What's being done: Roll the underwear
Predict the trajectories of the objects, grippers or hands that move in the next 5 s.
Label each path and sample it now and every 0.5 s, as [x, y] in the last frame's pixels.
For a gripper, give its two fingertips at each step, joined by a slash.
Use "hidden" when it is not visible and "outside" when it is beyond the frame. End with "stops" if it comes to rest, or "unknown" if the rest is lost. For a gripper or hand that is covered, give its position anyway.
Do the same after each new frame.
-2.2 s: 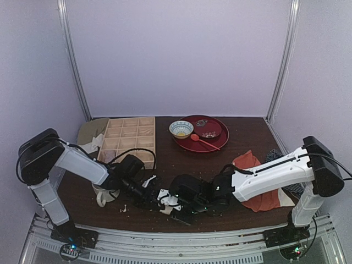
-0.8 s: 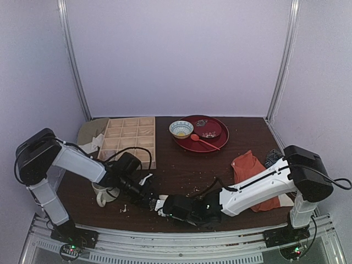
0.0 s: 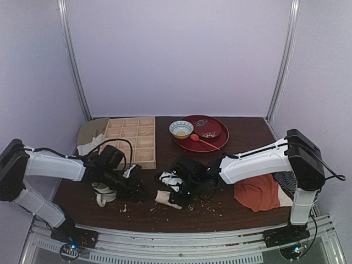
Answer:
cream rolled underwear: [168, 199] [169, 197] [170, 196] [170, 196] [172, 195] [173, 194] [173, 194] [174, 193] [174, 193] [175, 193] [174, 191]
left gripper: [146, 199]/[149, 195] [144, 198]/[148, 194] [145, 200]/[149, 195] [155, 205]/[159, 196] [163, 203]/[167, 195] [164, 200]/[168, 192] [166, 199]/[169, 191] [168, 197]/[172, 190] [169, 196]/[172, 190] [170, 195]/[173, 190] [169, 193]/[172, 188]
right gripper: [170, 202]/[177, 205] [168, 198]/[175, 199] [168, 196]/[174, 198] [169, 197]/[174, 198] [170, 195]/[175, 197] [170, 195]/[175, 196] [171, 195]/[175, 196] [172, 194]/[176, 196] [173, 195]/[178, 197] [178, 199]/[183, 201] [184, 204]/[190, 207]

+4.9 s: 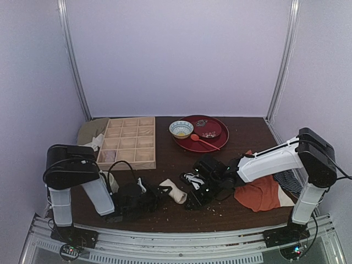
right gripper: [185, 206]/[190, 209] [182, 190]/[188, 194] [176, 195]/[182, 198] [173, 193]/[180, 196] [173, 193]/[179, 195] [174, 193]/[179, 195] [174, 193]/[180, 195] [175, 192]/[180, 194] [176, 189]/[181, 191] stops

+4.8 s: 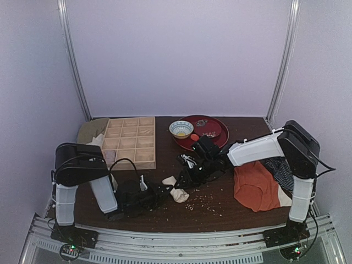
cream rolled underwear: [175, 190] [177, 190] [177, 190] [178, 190] [179, 189] [181, 188] [183, 188] [184, 189] [183, 192] [180, 185] [164, 159]
left gripper: [171, 191]/[173, 186] [173, 191]/[175, 187] [173, 190]/[176, 186] [173, 190]/[177, 185] [175, 188]/[179, 183] [178, 186]/[181, 182] [181, 186]/[184, 182] [182, 187]/[185, 183] [182, 189]/[184, 186] [180, 182]/[182, 179] [164, 155]/[166, 152]
right gripper: [174, 188]/[179, 189] [178, 186]/[183, 188] [179, 186]/[184, 188] [180, 186]/[185, 189] [181, 186]/[186, 189] [183, 185]/[188, 188] [185, 185]/[190, 188] [188, 183]/[193, 184] [192, 177]/[196, 179] [197, 172]/[202, 174] [199, 167]/[204, 170]

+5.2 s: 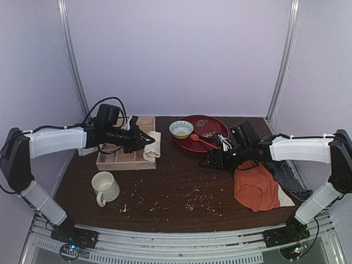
cream rolled underwear: [152, 146] [141, 144] [136, 147] [130, 151] [128, 153] stops
left gripper: [153, 142]/[155, 140] [143, 139]/[145, 137] [138, 143]/[139, 141] [132, 148]/[134, 146] [129, 150]/[131, 149] [128, 152]/[130, 150] [128, 153]/[130, 151] [127, 155]/[131, 152] stops

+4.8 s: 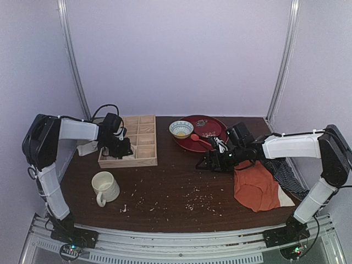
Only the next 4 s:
left gripper: [128, 156]/[133, 153] [123, 158]/[129, 154] [121, 152]/[126, 149] [122, 154]/[127, 151] [122, 157]/[128, 155] [120, 154]/[125, 152] [119, 161]/[125, 158] [120, 163]/[125, 160] [120, 138]/[124, 135]
right gripper: [195, 167]/[201, 169] [196, 167]/[201, 169] [196, 167]/[201, 169] [196, 168]/[202, 170] [196, 168]/[202, 170] [196, 168]/[202, 170] [196, 169]/[202, 170] [198, 168]/[203, 170] [202, 164]/[207, 166]

